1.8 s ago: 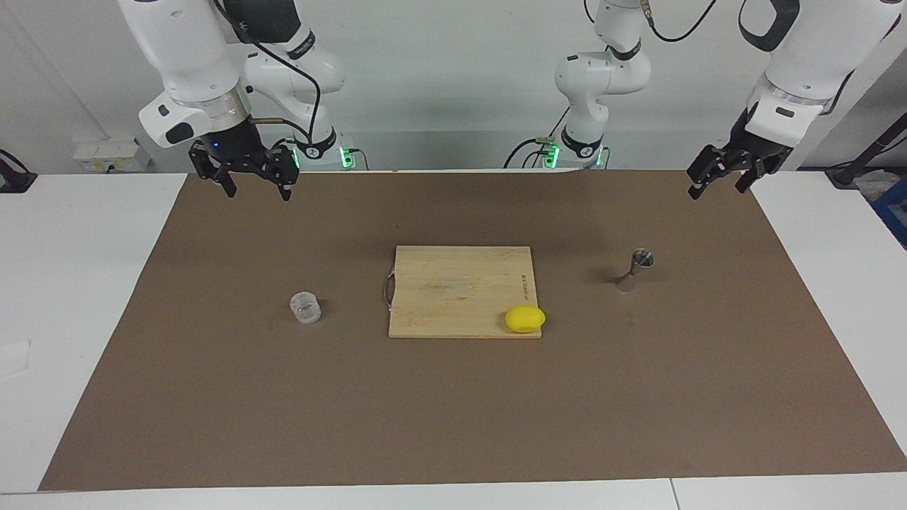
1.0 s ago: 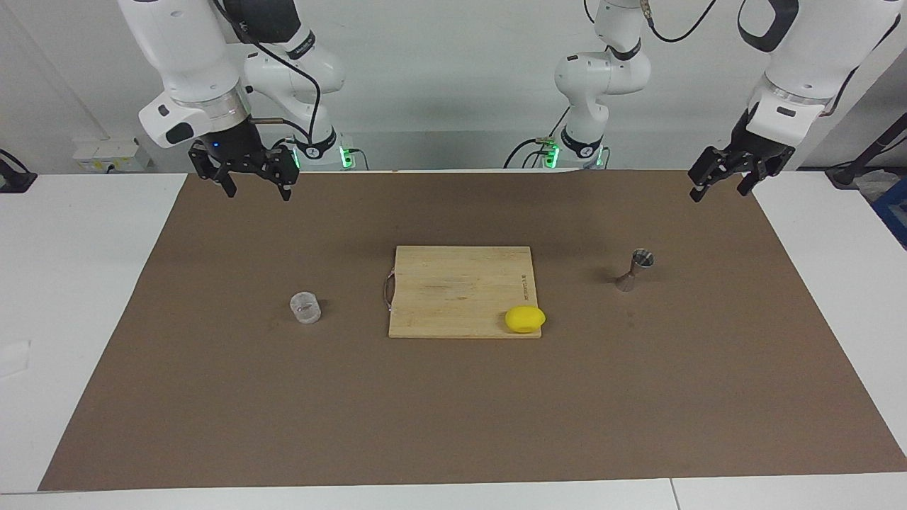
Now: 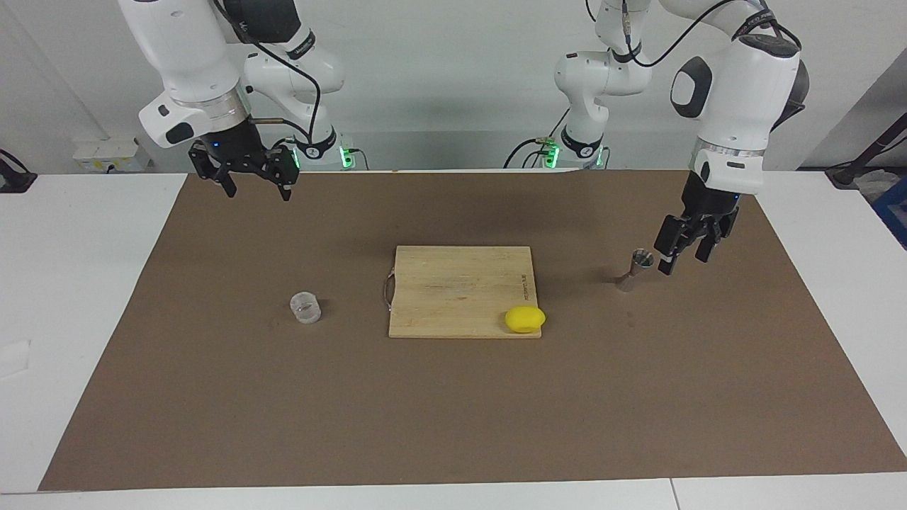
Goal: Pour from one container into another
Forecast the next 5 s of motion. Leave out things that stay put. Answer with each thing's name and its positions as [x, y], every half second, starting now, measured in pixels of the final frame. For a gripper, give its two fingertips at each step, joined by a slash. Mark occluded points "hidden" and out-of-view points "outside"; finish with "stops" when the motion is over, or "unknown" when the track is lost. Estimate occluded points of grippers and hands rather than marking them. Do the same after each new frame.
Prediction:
robot's left gripper: [669, 270]/[702, 258] [670, 273]/[703, 261] [675, 274]/[707, 262] [641, 261]/[675, 249] [629, 252]/[661, 240] [657, 244]/[685, 245] [666, 237]/[693, 257] [668, 228]/[691, 263] [651, 237]/[671, 274] [648, 235]/[669, 270] [638, 237]/[657, 271]

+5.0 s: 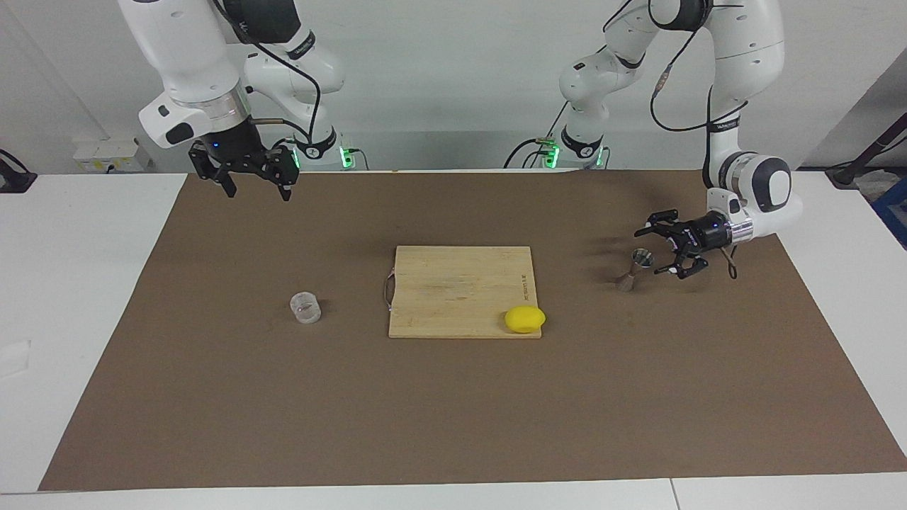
metal jigger: [635, 271] [635, 271] [635, 271] [635, 271] [622, 271] [580, 262] [518, 253] [469, 252] [450, 263] [451, 276] [450, 276]
robot's left gripper: [638, 236]/[657, 271] [635, 240]/[655, 273] [634, 244]/[651, 274] [635, 251]/[646, 269] [639, 251]/[650, 270] [581, 238]/[587, 259] [519, 229]/[524, 250] [456, 230]/[464, 251] [440, 245]/[450, 265] [439, 257]/[450, 274] [437, 256]/[448, 274]
robot's right gripper: [235, 193]/[286, 197] [236, 193]/[286, 196] [236, 193]/[286, 196] [236, 193]/[286, 196] [234, 193]/[284, 199] [236, 204]/[280, 218] [241, 229]/[265, 256] [260, 247]/[268, 282] [272, 259]/[272, 296] [276, 270]/[271, 306] [279, 281]/[275, 317]

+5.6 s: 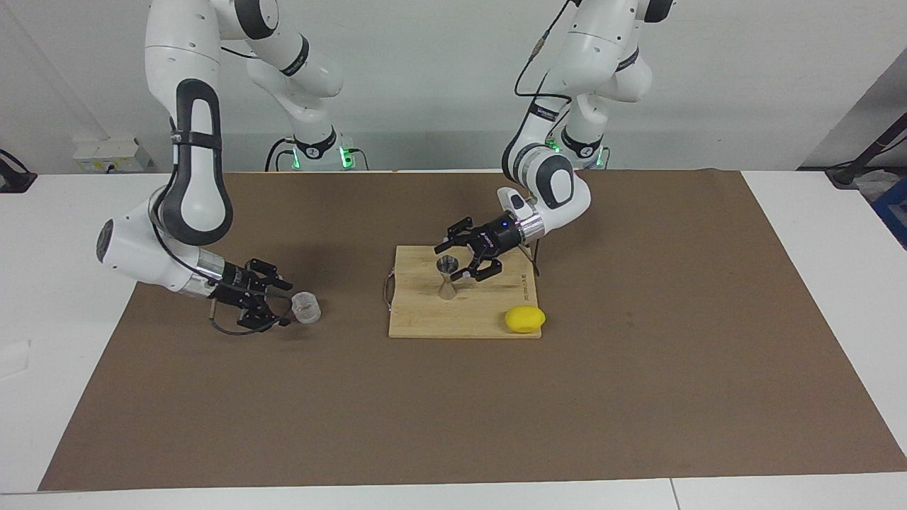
small clear cup: [305, 307] [305, 307] [305, 307] [305, 307] [309, 306] [331, 297] [367, 288] [389, 282] [405, 278] [414, 277] [421, 273]
robot's left gripper: [437, 255]/[451, 279] [459, 258]/[481, 289] [498, 258]/[518, 288] [557, 251]/[570, 277] [626, 232]/[631, 260] [667, 221]/[672, 254] [686, 208]/[698, 245] [684, 182]/[714, 219] [676, 176]/[718, 204] [694, 178]/[742, 185] [700, 180]/[748, 179]
robot's right gripper: [291, 290]/[289, 323] [299, 294]/[296, 325] [305, 296]/[301, 325] [308, 298]/[306, 323] [312, 301]/[310, 319] [335, 291]/[332, 310] [372, 283]/[369, 303] [394, 277]/[392, 296] [410, 272]/[411, 290] [417, 268]/[423, 285] [422, 267]/[430, 281]

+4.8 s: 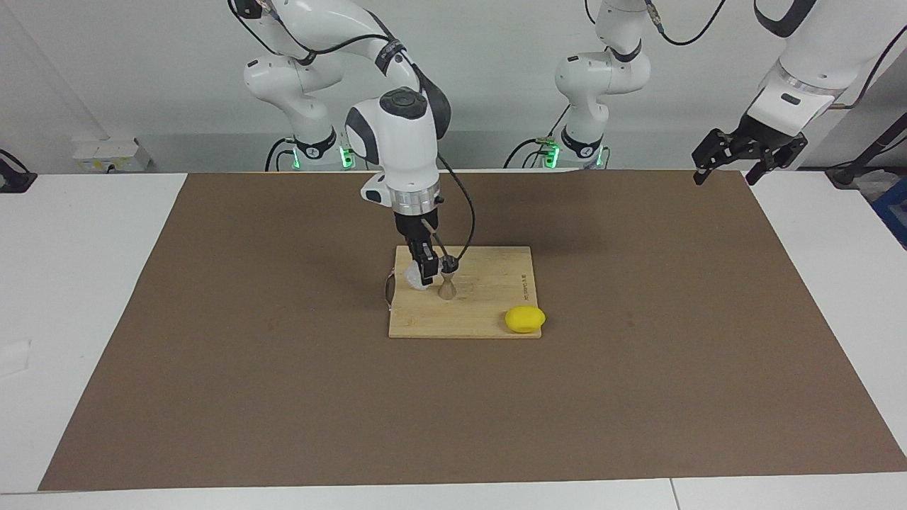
small clear cup: [419, 275] [424, 271] [425, 269] [424, 266] [425, 264] [425, 263] [421, 265] [397, 275] [355, 289] [310, 300] [300, 299]
robot's right gripper: [419, 268]/[427, 283] [425, 265]/[435, 279] [420, 268]/[433, 281] [418, 266]/[432, 278] [421, 262]/[436, 273] [419, 261]/[434, 273] [421, 259]/[431, 273] [405, 268]/[408, 285] [357, 286]/[357, 305] [311, 296]/[309, 313] [305, 292]/[302, 313]

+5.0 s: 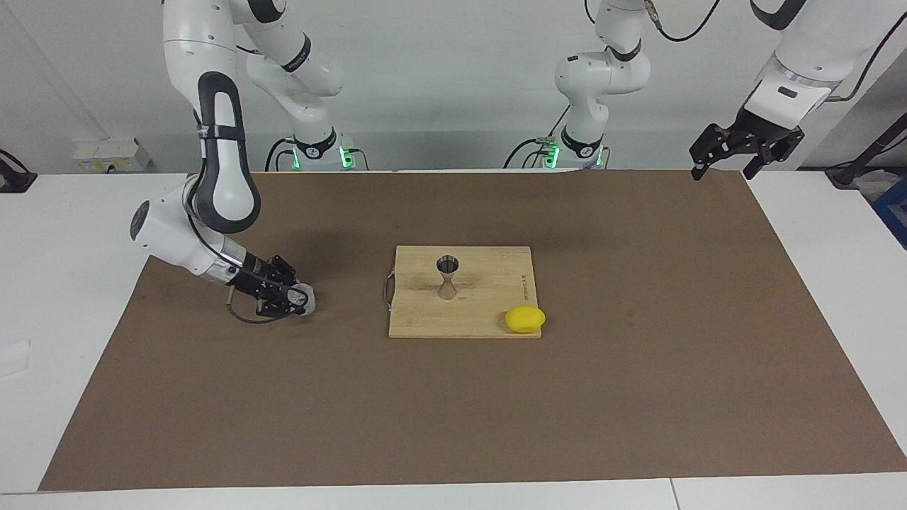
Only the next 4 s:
robot's right gripper: [306, 293]/[303, 312] [294, 283]/[286, 316] [282, 263]/[282, 293] [301, 261]/[331, 279] [282, 257]/[325, 266] [238, 213]/[289, 219] [217, 175]/[269, 180] stops

